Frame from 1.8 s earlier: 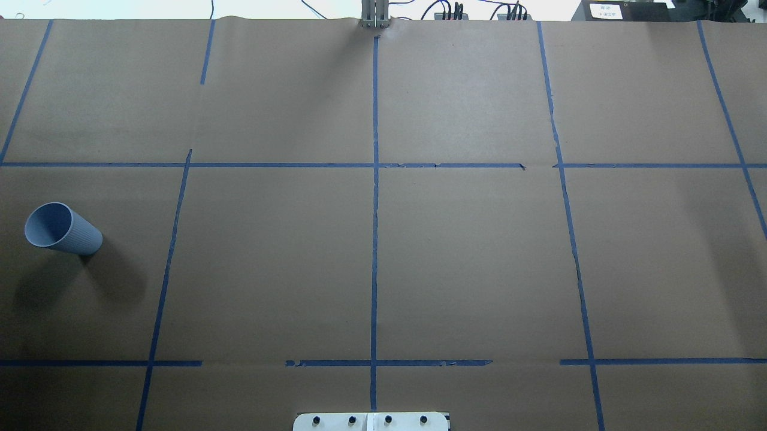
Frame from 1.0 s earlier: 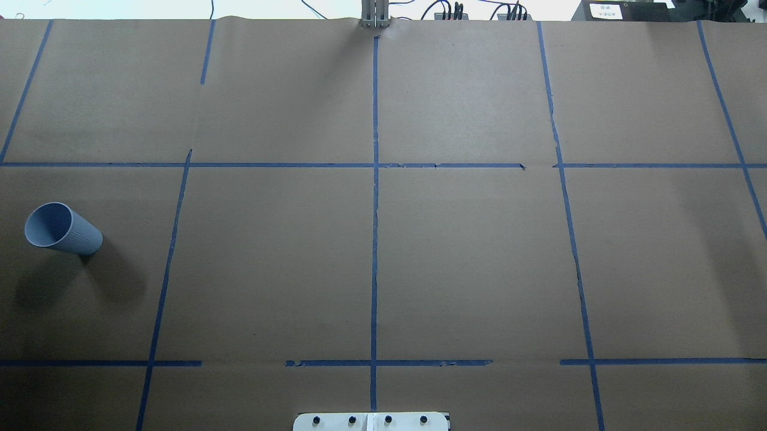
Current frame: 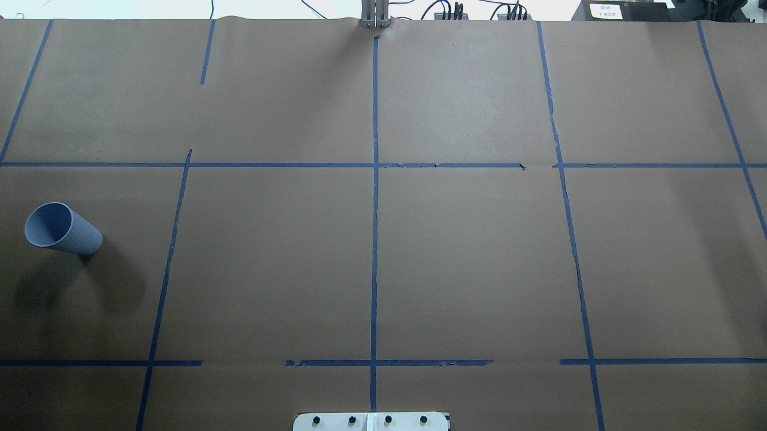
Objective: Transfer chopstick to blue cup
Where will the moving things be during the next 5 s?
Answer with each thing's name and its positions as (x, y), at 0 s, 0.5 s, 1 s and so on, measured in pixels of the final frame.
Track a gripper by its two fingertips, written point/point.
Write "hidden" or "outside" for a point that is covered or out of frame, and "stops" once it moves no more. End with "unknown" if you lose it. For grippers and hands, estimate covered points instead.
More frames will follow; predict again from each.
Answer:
blue cup: (64, 229) (64, 229) (64, 229) (64, 229) (64, 228) (69, 226) (109, 194) (246, 193) (365, 210) (377, 224) (376, 226)
robot's left gripper: outside outside (1, 201)/(42, 204) (14, 222)/(56, 226) (27, 230)/(65, 233) (56, 229)/(61, 229) (94, 200)/(96, 200) (239, 200)/(241, 200) (348, 217)/(350, 216) (360, 231)/(362, 231) (353, 234)/(372, 231)

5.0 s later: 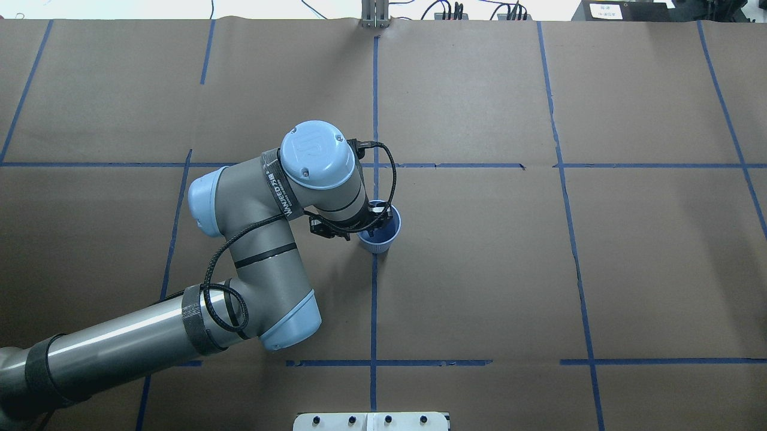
robot's left gripper: (353, 234)/(371, 231) (313, 215)/(362, 211) (207, 182)/(257, 187) (182, 173)/(231, 180) (101, 167)/(149, 178) outside outside outside stops

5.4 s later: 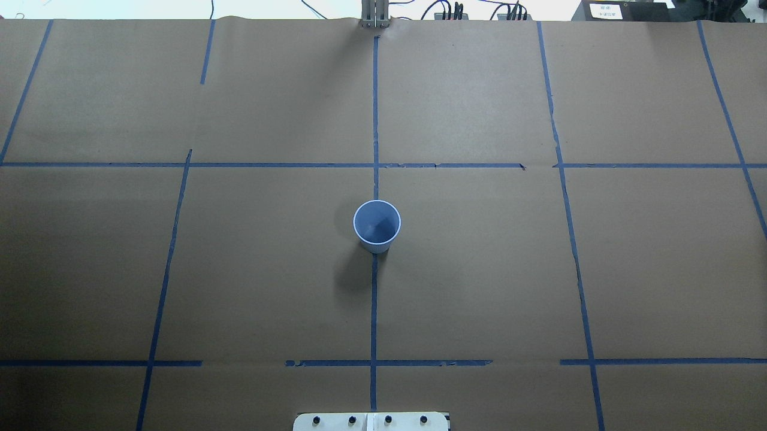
pink chopstick: hidden hidden hidden hidden hidden (674, 116) (563, 131) (453, 145) (401, 164) (402, 187) (399, 201)
robot's right gripper: outside outside outside outside outside (698, 53)/(703, 54) (521, 83)/(526, 85) (437, 98)/(442, 101) (426, 124)/(430, 127) (428, 148)/(432, 150) (425, 159)/(430, 162)

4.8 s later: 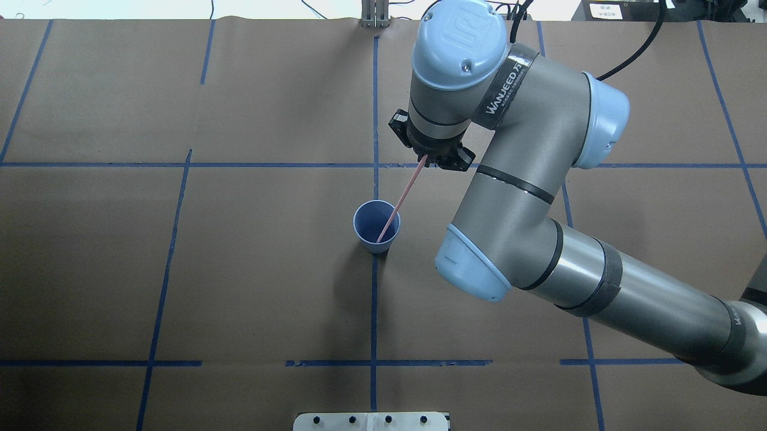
robot's right gripper: (426, 157)/(430, 159) (415, 158)/(437, 171) (405, 140)/(453, 165) (487, 99)/(542, 112) (634, 93)/(687, 91) outside outside outside stops

